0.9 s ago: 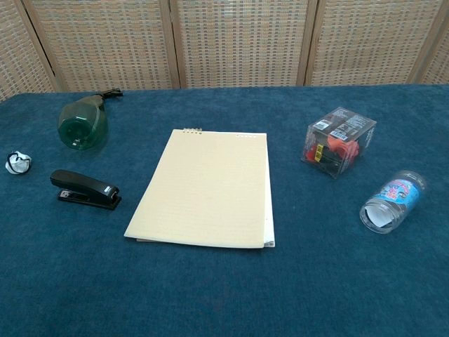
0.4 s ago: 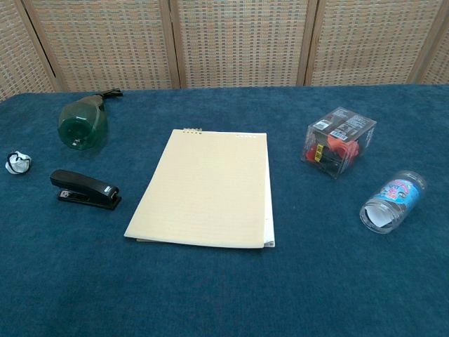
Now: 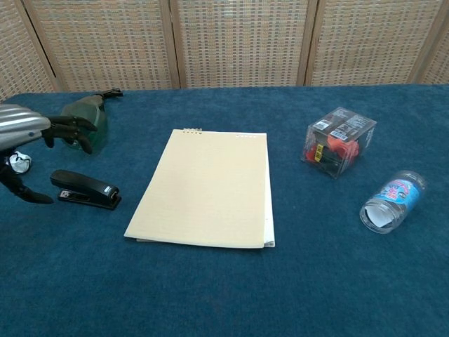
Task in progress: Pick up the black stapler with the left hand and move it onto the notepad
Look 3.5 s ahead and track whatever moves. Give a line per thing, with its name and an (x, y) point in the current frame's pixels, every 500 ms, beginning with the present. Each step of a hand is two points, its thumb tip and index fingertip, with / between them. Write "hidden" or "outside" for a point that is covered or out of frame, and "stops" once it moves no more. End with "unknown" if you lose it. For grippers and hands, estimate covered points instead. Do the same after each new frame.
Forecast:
black stapler: (86, 190) (86, 190) (85, 188) (108, 152) (143, 139) (180, 174) (188, 180) (188, 180)
left robot hand: (52, 201)/(90, 152) (91, 204)/(116, 176) (92, 201)/(102, 180) (115, 166)/(122, 146) (148, 155)/(156, 134) (177, 193)/(198, 169) (179, 160)/(235, 101) outside

